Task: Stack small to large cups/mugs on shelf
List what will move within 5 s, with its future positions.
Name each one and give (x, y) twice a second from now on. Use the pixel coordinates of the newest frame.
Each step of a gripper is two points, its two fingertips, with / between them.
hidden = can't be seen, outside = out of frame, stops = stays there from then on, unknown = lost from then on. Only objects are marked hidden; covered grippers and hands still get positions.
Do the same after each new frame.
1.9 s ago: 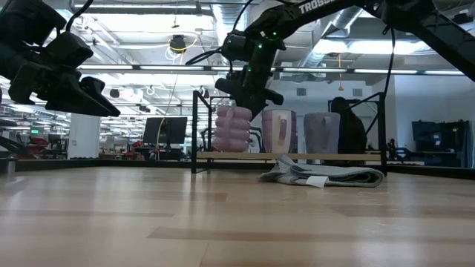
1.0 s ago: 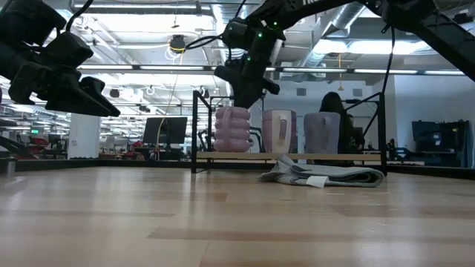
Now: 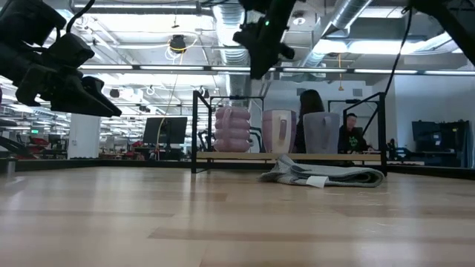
robot's left gripper: (120, 113)/(111, 115) (125, 103)/(117, 101) (130, 90)/(123, 86) (134, 83)/(131, 81) (133, 80)/(135, 81) (134, 75)/(137, 76) (134, 74)/(137, 75) (134, 80)/(136, 81) (133, 84)/(136, 85) (134, 79)/(137, 81) (125, 70)/(130, 71)
robot's right gripper: (251, 80)/(257, 80) (274, 26)/(279, 28) (327, 10)/(331, 10) (335, 30)/(338, 31) (343, 55)/(345, 57) (369, 49)/(372, 51) (382, 57)/(386, 59) (373, 81)/(377, 83) (373, 96)/(378, 98) (371, 109)/(376, 110) (370, 117)/(375, 118)

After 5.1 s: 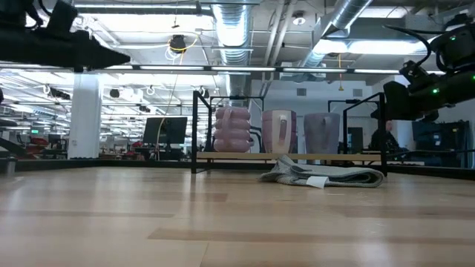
robot's left gripper: (124, 63)/(129, 62) (126, 84)/(127, 84) (126, 84)/(126, 85) (127, 82)/(124, 81) stops
robot's right gripper: (370, 117)/(375, 118) (370, 116)/(375, 117) (370, 115)/(375, 116) (372, 101)/(377, 103) (371, 94)/(376, 97) stops

